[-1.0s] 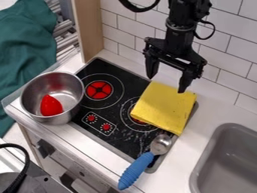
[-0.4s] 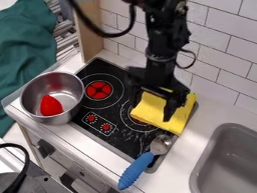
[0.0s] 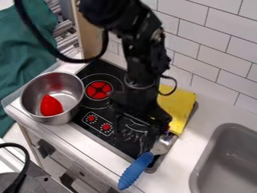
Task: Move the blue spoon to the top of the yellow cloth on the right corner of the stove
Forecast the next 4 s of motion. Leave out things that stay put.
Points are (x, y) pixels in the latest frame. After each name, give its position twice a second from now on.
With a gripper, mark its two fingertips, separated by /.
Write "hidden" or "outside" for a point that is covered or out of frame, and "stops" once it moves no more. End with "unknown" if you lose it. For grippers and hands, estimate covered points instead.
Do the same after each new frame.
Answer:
blue-handled metal spoon: (145, 161) (145, 161) (145, 161) (145, 159) (147, 142) (159, 120) (160, 104) (160, 108) (160, 111)
black robot gripper: (114, 140)/(148, 156) (116, 154)/(150, 171) (119, 168)/(151, 185) (122, 169)/(143, 180) (125, 154)/(145, 164) (143, 135)/(161, 144) (145, 120)/(163, 127) (140, 116)/(163, 124) (134, 112)/(163, 121)

